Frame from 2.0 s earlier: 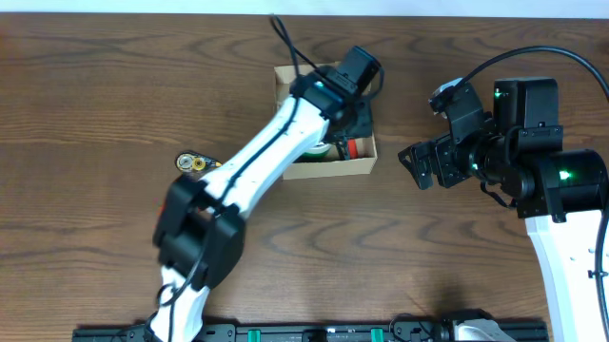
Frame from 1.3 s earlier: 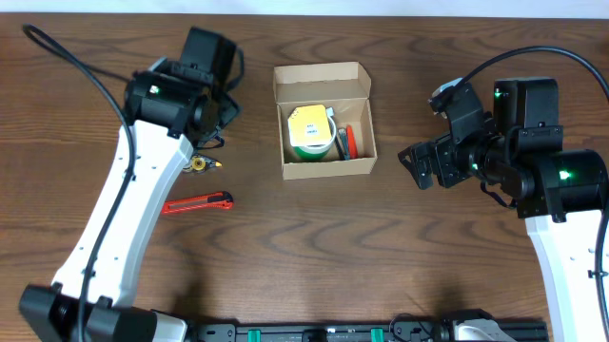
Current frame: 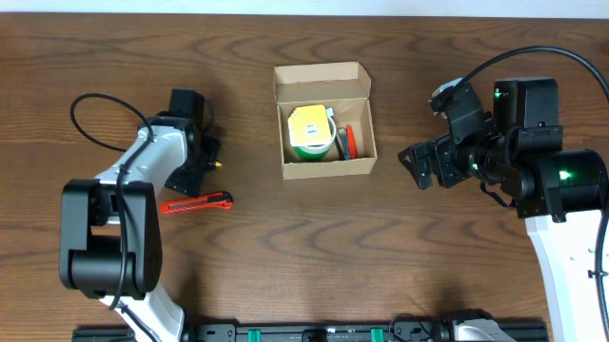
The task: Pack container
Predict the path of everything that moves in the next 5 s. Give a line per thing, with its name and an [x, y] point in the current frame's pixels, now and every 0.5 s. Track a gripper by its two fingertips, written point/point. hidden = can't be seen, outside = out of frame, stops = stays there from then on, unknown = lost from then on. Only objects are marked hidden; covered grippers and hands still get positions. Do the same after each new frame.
yellow and black correction tape dispenser: [197, 162] [197, 165] [195, 165] [194, 165] [240, 125] [292, 116] [340, 134] [348, 138] stops
robot's left gripper: [192, 188]/[207, 156] [193, 175]/[201, 158] [191, 177]/[199, 159] [193, 173]/[198, 163] [216, 119]/[224, 110] [329, 117]/[342, 115] [340, 127]/[352, 126] [333, 125]/[360, 124] [255, 124]/[288, 111] [191, 190]/[221, 154] [200, 215]/[215, 176]

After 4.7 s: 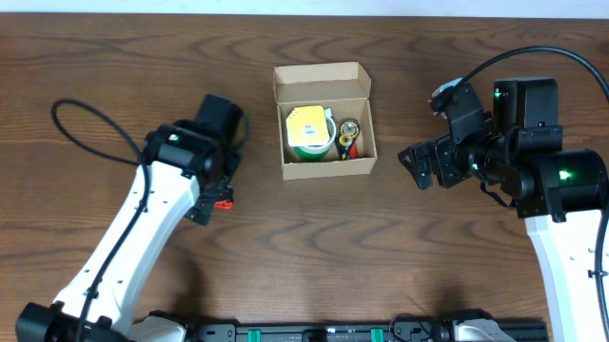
red utility knife: [197, 202] [197, 202] [197, 202] [197, 202] [197, 202] [197, 203] [212, 192] [251, 157] [293, 131] [336, 136] [340, 145]
robot's left gripper: [198, 208]/[221, 168] [203, 221]/[216, 182] [202, 226]/[211, 188] [202, 217]/[207, 180] [201, 218]/[204, 186] [204, 210]/[205, 200] [195, 217]/[196, 209] [217, 157]/[220, 151] [309, 132]/[313, 126] [339, 144]/[341, 138] [344, 148]/[346, 142]

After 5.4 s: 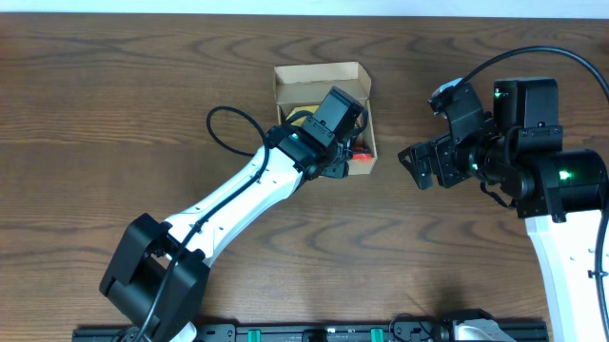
cardboard box with hinged lid: [324, 122] [324, 122] [324, 122] [324, 122] [324, 122] [324, 122] [324, 122] [325, 117] [325, 107] [326, 105] [327, 116]
robot's left gripper: [342, 157]/[346, 130] [350, 138]/[365, 97] [287, 102]/[310, 74] [214, 102]/[255, 82] [232, 81]/[236, 80] [243, 79]/[243, 79] [262, 76]/[262, 75] [271, 80]/[272, 80] [280, 68]/[281, 67] [284, 41]/[284, 40] [283, 75]/[283, 75]
robot's right gripper: [401, 155]/[448, 133] [401, 155]/[448, 133] [401, 155]/[448, 133] [399, 156]/[446, 134] [398, 149]/[445, 127] [410, 92]/[410, 92] [384, 92]/[384, 92] [363, 88]/[363, 88] [359, 78]/[359, 78] [366, 70]/[366, 70] [364, 73]/[364, 73]

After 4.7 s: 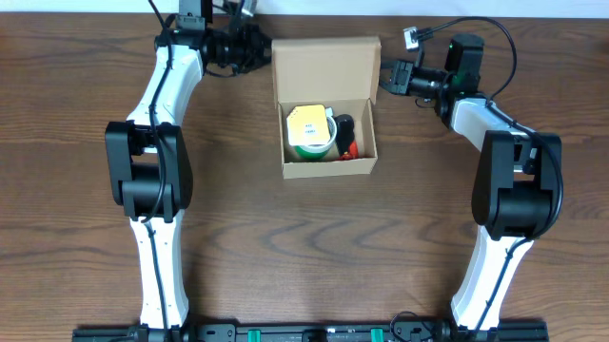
cardboard box with hinged lid: [326, 107] [327, 123] [328, 138] stops
robot's left gripper: [285, 54]/[285, 54] [284, 81]/[285, 81] [288, 117]/[289, 117] [295, 156]/[295, 157] [290, 154]/[290, 154] [284, 216]/[285, 217] [258, 229]/[294, 253] [242, 238]/[283, 262] [190, 208]/[238, 215] [164, 210]/[211, 208] [159, 205]/[207, 205]
robot's right gripper: [364, 70]/[364, 70] [367, 86]/[367, 86] [385, 110]/[385, 110] [368, 151]/[368, 151] [373, 156]/[373, 156] [403, 194]/[403, 194] [380, 239]/[412, 225] stops

